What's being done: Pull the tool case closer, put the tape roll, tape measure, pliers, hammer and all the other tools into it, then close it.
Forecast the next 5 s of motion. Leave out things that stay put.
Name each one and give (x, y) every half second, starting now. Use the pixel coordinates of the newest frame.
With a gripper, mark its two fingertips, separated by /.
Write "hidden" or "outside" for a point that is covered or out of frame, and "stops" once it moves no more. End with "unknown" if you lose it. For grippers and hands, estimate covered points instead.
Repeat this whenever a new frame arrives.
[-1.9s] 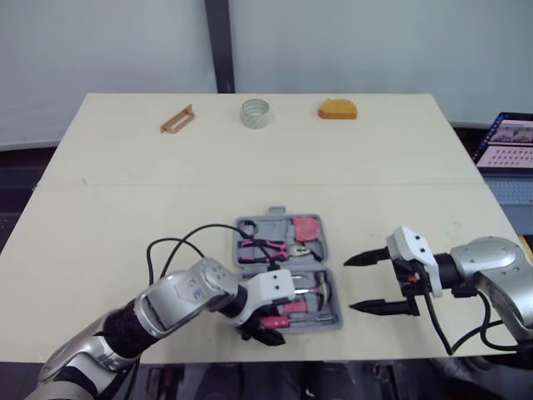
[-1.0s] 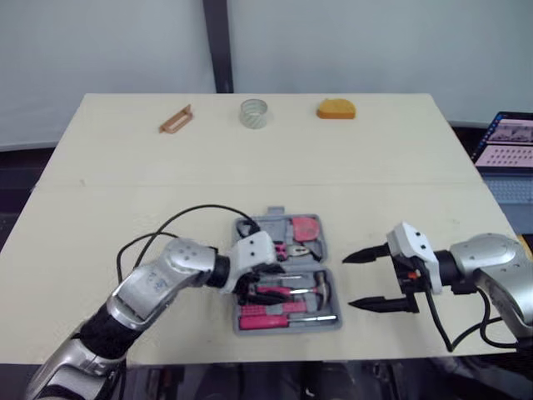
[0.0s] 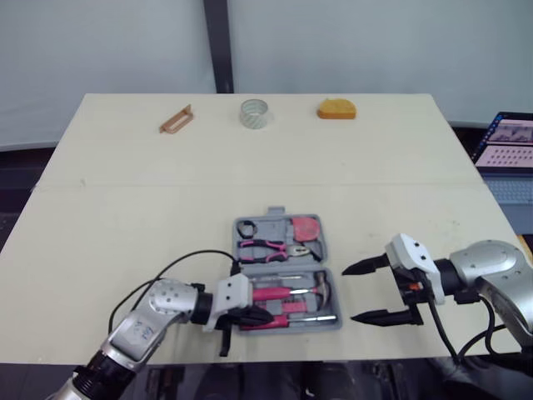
left gripper: (274, 318)/(271, 320) (277, 319)/(273, 322) (279, 319)/(275, 322) (280, 318)/(277, 321) (275, 309)/(271, 308) (258, 287)/(255, 279) (175, 271)/(154, 255) (150, 272)/(131, 260) (197, 271)/(189, 267) (237, 269)/(233, 268) (243, 269)/(239, 268)
right gripper: (350, 318)/(341, 273) (349, 317)/(341, 272) (349, 316)/(341, 272) (350, 316)/(341, 272) (352, 310)/(345, 267) (357, 295)/(355, 256) (371, 260)/(385, 237) (376, 249)/(396, 230) (348, 254)/(356, 247) (327, 262)/(329, 260) (321, 268)/(324, 267)

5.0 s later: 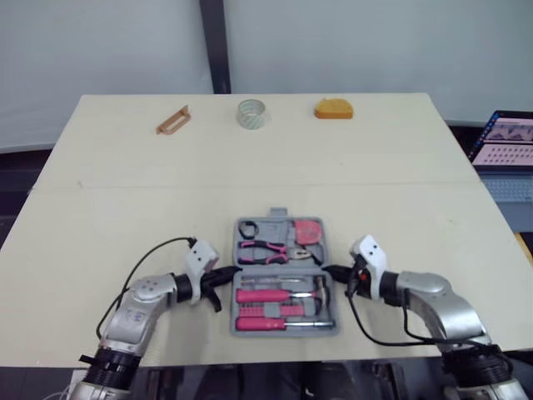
grey plastic tool case: (282, 277) (281, 292) (280, 298) stops
pink-handled screwdriver: (278, 324) (276, 342) (276, 349) (276, 353) (277, 354) (277, 352) stops
left gripper: (243, 269)/(239, 268) (240, 284)/(236, 283) (238, 290)/(235, 289) (238, 293)/(234, 292) (238, 294)/(234, 292) (239, 292)/(234, 291) (240, 290)/(235, 289) (240, 289)/(236, 288) (239, 289)/(235, 288) (239, 289)/(235, 288) (233, 289)/(229, 288)
right gripper: (321, 268)/(324, 267) (320, 282)/(323, 281) (320, 287)/(323, 287) (320, 290)/(323, 290) (320, 290)/(323, 289) (320, 288)/(323, 288) (321, 288)/(324, 288) (321, 288)/(324, 287) (320, 288)/(323, 287) (320, 288)/(323, 287) (322, 285)/(326, 283)

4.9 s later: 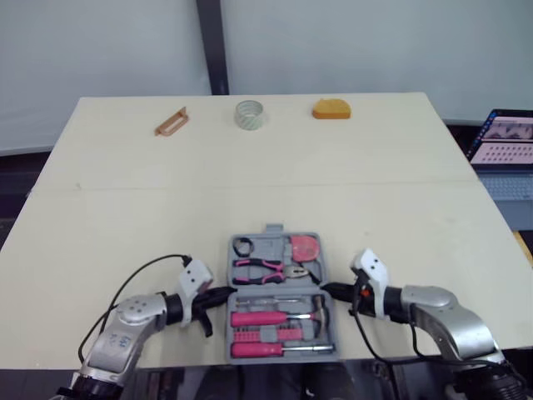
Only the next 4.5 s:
grey plastic tool case: (281, 298) (281, 298) (281, 298) (280, 298) (278, 297) (277, 296) (277, 296) (277, 299) (277, 311) (284, 325)
left gripper: (237, 290)/(233, 289) (215, 286)/(211, 284) (230, 312)/(226, 312) (239, 329)/(236, 330) (239, 331)/(236, 332) (240, 331)/(236, 332) (241, 330)/(237, 331) (243, 328)/(240, 329) (237, 329)/(234, 329) (183, 282)/(180, 277)
right gripper: (319, 288)/(322, 287) (336, 275)/(341, 268) (320, 257)/(327, 256) (306, 247)/(316, 250) (299, 250)/(311, 253) (301, 249)/(312, 251) (304, 251)/(313, 247) (305, 253)/(312, 242) (310, 277)/(311, 258) (331, 293)/(331, 270)

